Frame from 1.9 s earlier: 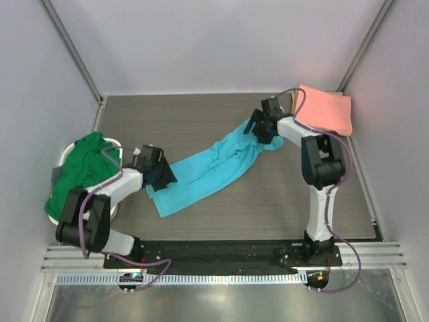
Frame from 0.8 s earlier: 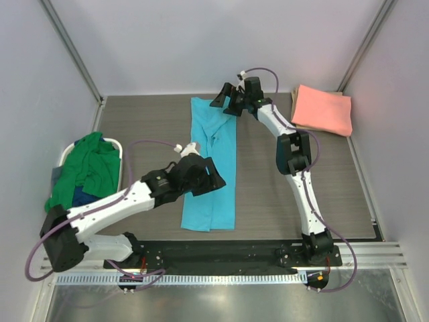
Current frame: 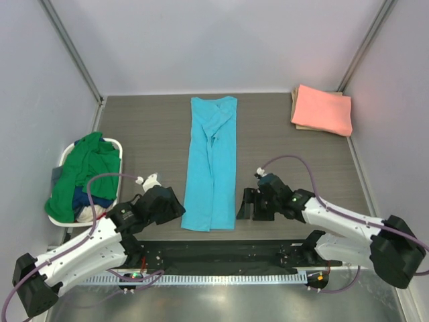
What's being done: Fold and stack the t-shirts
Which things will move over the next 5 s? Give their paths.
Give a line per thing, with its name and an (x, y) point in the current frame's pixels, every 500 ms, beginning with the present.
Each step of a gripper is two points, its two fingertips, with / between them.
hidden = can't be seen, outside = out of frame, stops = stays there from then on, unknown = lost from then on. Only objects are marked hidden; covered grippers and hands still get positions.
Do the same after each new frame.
turquoise t-shirt: (212, 165) (212, 165) (212, 165) (214, 167) (215, 158) (215, 147) (215, 143) stops
robot's left gripper: (173, 214)/(184, 209) (174, 222)/(184, 217) (178, 225)/(186, 221) (184, 226)/(184, 226) (193, 213)/(194, 213) (187, 165)/(187, 165) (192, 143)/(192, 143) (191, 143)/(191, 143) (191, 135)/(197, 132) (186, 141)/(195, 137) (198, 166)/(205, 164)
robot's right gripper: (237, 216)/(253, 218) (229, 223)/(239, 224) (230, 224)/(234, 224) (236, 225)/(236, 225) (242, 216)/(243, 217) (241, 160)/(241, 160) (241, 145)/(241, 145) (238, 143)/(238, 143) (229, 133)/(240, 137) (231, 134)/(242, 137) (223, 162)/(231, 163)

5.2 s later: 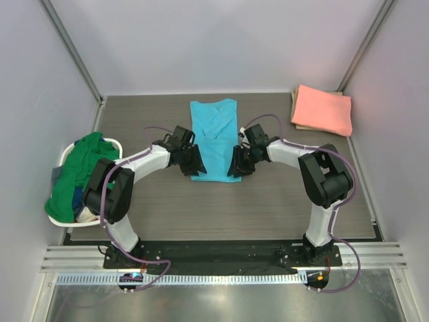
turquoise t-shirt: (215, 141) (217, 144) (216, 144) (216, 144) (216, 144) (216, 144) (215, 151) (216, 157) (217, 157) (216, 154) (216, 151)
robot's left gripper: (200, 174)/(206, 171) (199, 180)/(205, 178) (189, 174)/(200, 170) (186, 188)/(196, 184) (190, 184)/(196, 181) (193, 181)/(193, 181) (194, 185)/(194, 185) (194, 190)/(195, 190) (191, 159)/(191, 158) (193, 140)/(193, 140) (191, 133)/(191, 133)
robot's right gripper: (228, 175)/(234, 176) (235, 182)/(241, 183) (240, 181)/(251, 183) (236, 185)/(244, 187) (236, 186)/(240, 187) (238, 187)/(238, 187) (244, 187)/(244, 187) (251, 186)/(251, 186) (248, 150)/(248, 150) (245, 131)/(245, 131) (238, 125)/(238, 125)

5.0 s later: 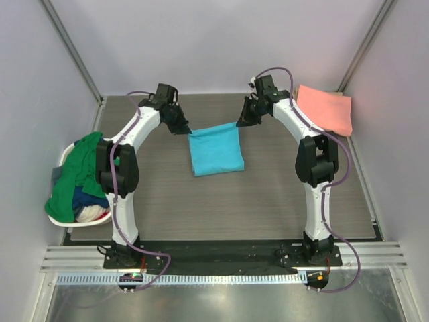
turquoise t-shirt: (216, 150) (216, 148) (217, 148) (219, 148) (222, 152) (222, 152) (220, 152) (233, 151) (264, 136) (304, 109) (312, 98)
robot's left gripper: (191, 133)/(191, 133) (186, 125)/(193, 120) (198, 148)/(206, 144) (202, 164)/(207, 162) (189, 165)/(200, 163) (165, 175)/(178, 173) (149, 180)/(164, 178) stops
robot's right gripper: (238, 125)/(238, 125) (236, 111)/(247, 116) (217, 142)/(225, 144) (231, 163)/(235, 165) (236, 164)/(248, 168) (246, 147)/(260, 153) (236, 137)/(244, 142) (243, 144)/(243, 145) (277, 116)/(278, 116) (309, 87)/(310, 87) (321, 77)/(322, 77)

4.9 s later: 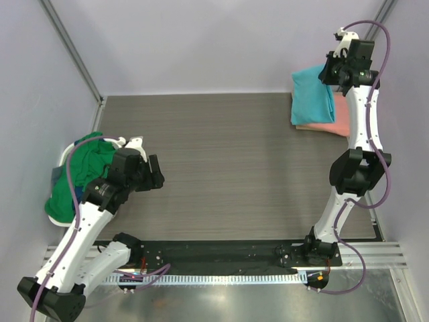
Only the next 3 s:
turquoise t-shirt: (312, 97) (314, 103) (318, 106) (322, 109) stops
robot's left gripper: (147, 180)/(163, 178) (148, 180)/(164, 178) (148, 180)/(164, 178) (148, 181)/(164, 178) (146, 180)/(162, 177) (143, 179)/(162, 176) (126, 178)/(151, 171)
robot's right gripper: (321, 76)/(322, 76) (323, 81)/(324, 81) (335, 87)/(336, 87) (340, 94)/(357, 100) (372, 42)/(392, 58) (231, 160)/(249, 163) (228, 187)/(244, 187)

